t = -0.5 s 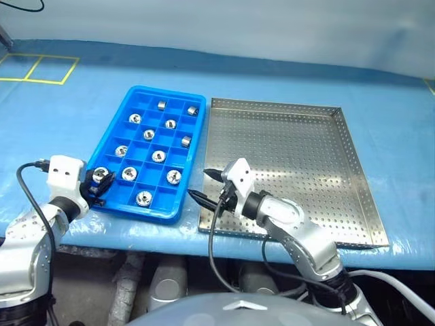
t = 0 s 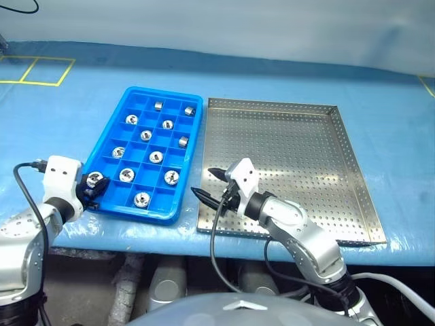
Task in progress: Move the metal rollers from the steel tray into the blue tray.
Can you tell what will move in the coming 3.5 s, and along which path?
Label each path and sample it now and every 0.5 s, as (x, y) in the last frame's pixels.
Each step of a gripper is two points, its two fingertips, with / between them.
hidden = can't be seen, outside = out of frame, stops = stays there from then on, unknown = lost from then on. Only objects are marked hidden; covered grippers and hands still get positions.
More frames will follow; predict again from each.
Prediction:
shiny metal roller: (94, 180) hidden hidden hidden (87, 192) (79, 199) (64, 214) (52, 225)
left gripper: (85, 175)/(108, 179) (89, 166)/(115, 171) (93, 157)/(122, 164) (113, 141)/(143, 149) (164, 135)/(192, 146) (192, 135)/(220, 149) (209, 141)/(234, 160) (224, 147)/(245, 168)
right gripper: (207, 169)/(190, 187) (208, 169)/(191, 187) (208, 169)/(191, 187) (209, 170)/(192, 188) (225, 170)/(206, 185) (257, 173)/(235, 185) (290, 177)/(262, 183) (309, 174)/(277, 178)

